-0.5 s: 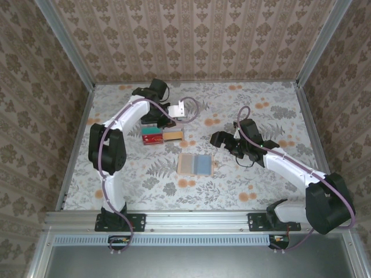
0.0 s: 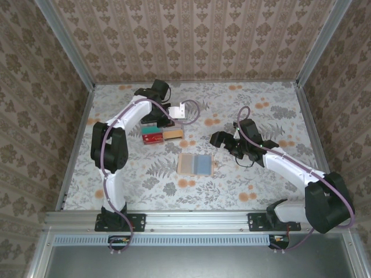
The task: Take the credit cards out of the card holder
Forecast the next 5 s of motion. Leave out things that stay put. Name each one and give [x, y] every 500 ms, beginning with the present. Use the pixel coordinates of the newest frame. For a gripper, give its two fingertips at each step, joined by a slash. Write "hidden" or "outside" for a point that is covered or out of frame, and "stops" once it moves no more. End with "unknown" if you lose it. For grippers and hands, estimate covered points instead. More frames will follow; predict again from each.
robot's left gripper: [173, 125]/[173, 125] [174, 126]/[174, 126] [173, 125]/[173, 128] [171, 119]/[171, 122] [155, 97]/[161, 104] [128, 121]/[142, 122] [115, 134]/[130, 131] [108, 135]/[123, 129] [86, 138]/[104, 128] [87, 147]/[107, 138] [103, 137]/[124, 134]
robot's right gripper: [212, 141]/[227, 149] [212, 141]/[227, 149] [212, 142]/[227, 150] [212, 142]/[227, 150] [199, 147]/[216, 149] [180, 166]/[197, 162] [187, 167]/[197, 165] [187, 164]/[198, 162] [201, 126]/[223, 125] [259, 128]/[281, 133] [258, 129]/[279, 132]

